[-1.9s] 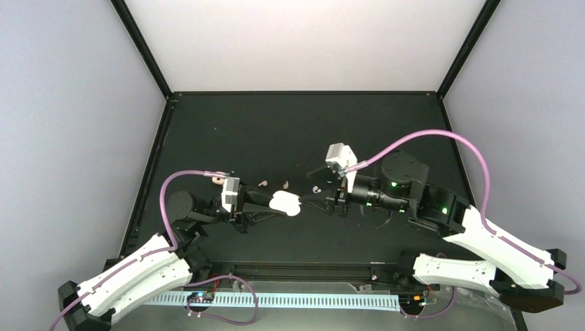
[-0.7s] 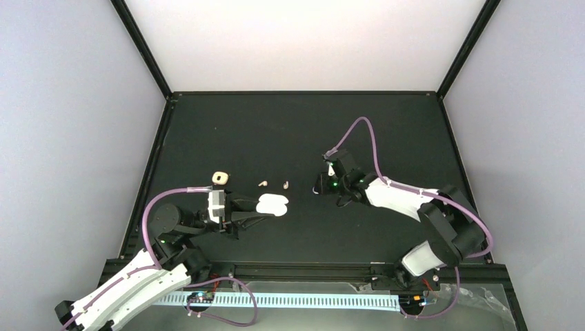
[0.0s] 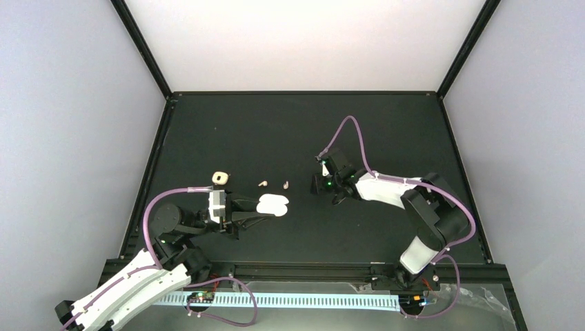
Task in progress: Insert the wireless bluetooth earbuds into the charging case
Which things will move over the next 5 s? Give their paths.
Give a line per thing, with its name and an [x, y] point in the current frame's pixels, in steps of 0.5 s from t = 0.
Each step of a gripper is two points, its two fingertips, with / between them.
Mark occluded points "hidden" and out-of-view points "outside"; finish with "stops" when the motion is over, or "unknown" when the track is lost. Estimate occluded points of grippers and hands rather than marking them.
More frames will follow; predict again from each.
white earbud: hidden hidden [315, 190] [315, 190] [316, 190] [316, 190] hidden hidden hidden [322, 184] [319, 204]
right gripper: [312, 183]/[313, 193] [309, 186]/[309, 196] [303, 180]/[304, 189] [304, 182]/[307, 192] [306, 184]/[309, 193] [308, 184]/[312, 193] [312, 186]/[316, 194] [314, 187]/[318, 193] [317, 187]/[321, 191] [323, 181]/[325, 187] [323, 200]/[325, 204]

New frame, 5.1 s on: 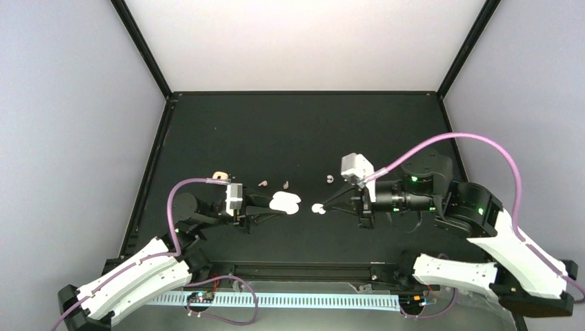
white earbud: [318, 208] [299, 207] [291, 205] [289, 204] [288, 205] stops
right gripper: [323, 205]/[324, 208] [300, 202]/[303, 207] [293, 201]/[295, 205] [291, 200]/[293, 204] [291, 201]/[292, 205] [290, 204]/[292, 208] [290, 204]/[292, 209] [291, 203]/[292, 209] [287, 201]/[288, 207] stops

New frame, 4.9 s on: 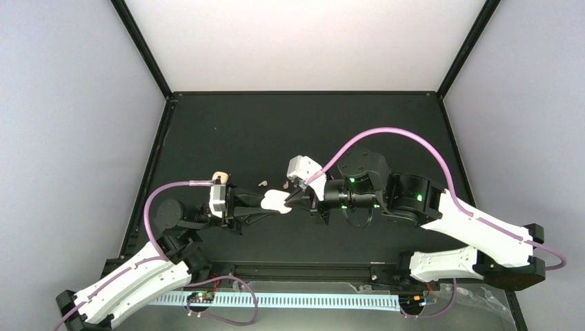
white charging case: [276, 201] [277, 201] [277, 201] [278, 200] [277, 200] [276, 200] [276, 200] [275, 200] [273, 201] [268, 204] [265, 206]
white earbud: [284, 207] [285, 207] [286, 207] [286, 207] [286, 207] [285, 207] [284, 207] [283, 207] [281, 208] [276, 210] [273, 212]
left gripper: [272, 198]/[276, 212] [273, 198]/[277, 212] [274, 198]/[277, 212] [274, 198]/[278, 211] [274, 198]/[277, 211] [273, 198]/[276, 211] [272, 198]/[276, 212] [271, 197]/[275, 211] [269, 199]/[272, 212] [264, 202]/[267, 215] [261, 203]/[265, 217]
right gripper: [284, 200]/[285, 205] [286, 200]/[287, 205] [286, 200]/[287, 204] [286, 199]/[287, 204] [286, 200]/[287, 204] [285, 201]/[286, 205] [284, 202]/[285, 206] [297, 189]/[295, 201] [319, 176]/[320, 190] [330, 169]/[333, 179] [330, 168]/[331, 177]

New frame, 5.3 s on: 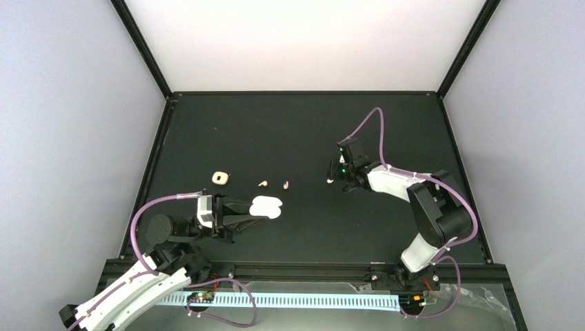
right gripper: [328, 171]/[330, 179] [323, 173]/[322, 181] [317, 173]/[312, 182] [327, 157]/[321, 168] [324, 160]/[320, 170] [324, 167]/[319, 178] [321, 174]/[316, 184] [312, 169]/[310, 179] [313, 170]/[313, 180] [314, 170]/[316, 180] [315, 171]/[318, 181]

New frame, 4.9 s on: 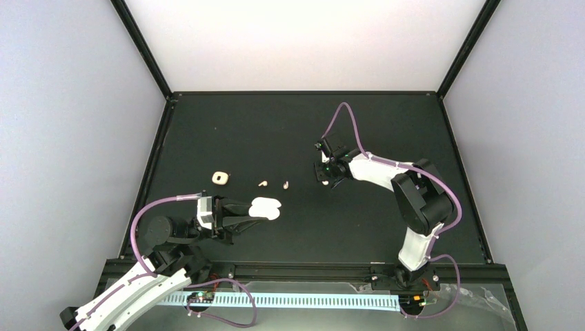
right gripper: [315, 171]/[318, 181] [315, 170]/[318, 180] [314, 169]/[317, 179] [312, 170]/[315, 179] [314, 170]/[316, 180] [315, 171]/[318, 181] [318, 173]/[321, 182] [323, 176]/[326, 185] [325, 178]/[327, 187] [326, 178]/[329, 187] [329, 174]/[332, 182]

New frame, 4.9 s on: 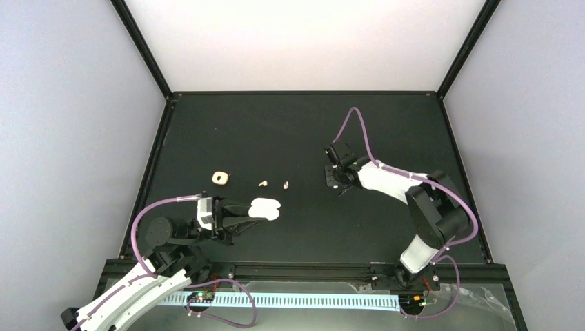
white charging case: [264, 209] [268, 208] [276, 207] [275, 211] [275, 213] stops
white earbud: [272, 215] [276, 213] [283, 213] [283, 217] [283, 219] [283, 221] [283, 222] [283, 222] hidden hidden hidden
white earbud: [335, 186] [324, 182] [298, 209] [280, 211] [273, 212] [271, 214] [269, 215] [268, 216] hidden hidden hidden
left gripper: [261, 206]/[264, 219] [264, 205]/[268, 219] [272, 204]/[275, 217] [271, 207]/[274, 221] stops
right gripper: [327, 178]/[330, 187] [325, 177]/[326, 185] [300, 204]/[302, 210] [282, 207]/[284, 212] [277, 210]/[279, 215] [274, 210]/[276, 215] [272, 213]/[274, 217] [271, 212]/[272, 217] [278, 203]/[280, 207] [290, 190]/[292, 195] [284, 194]/[286, 198]

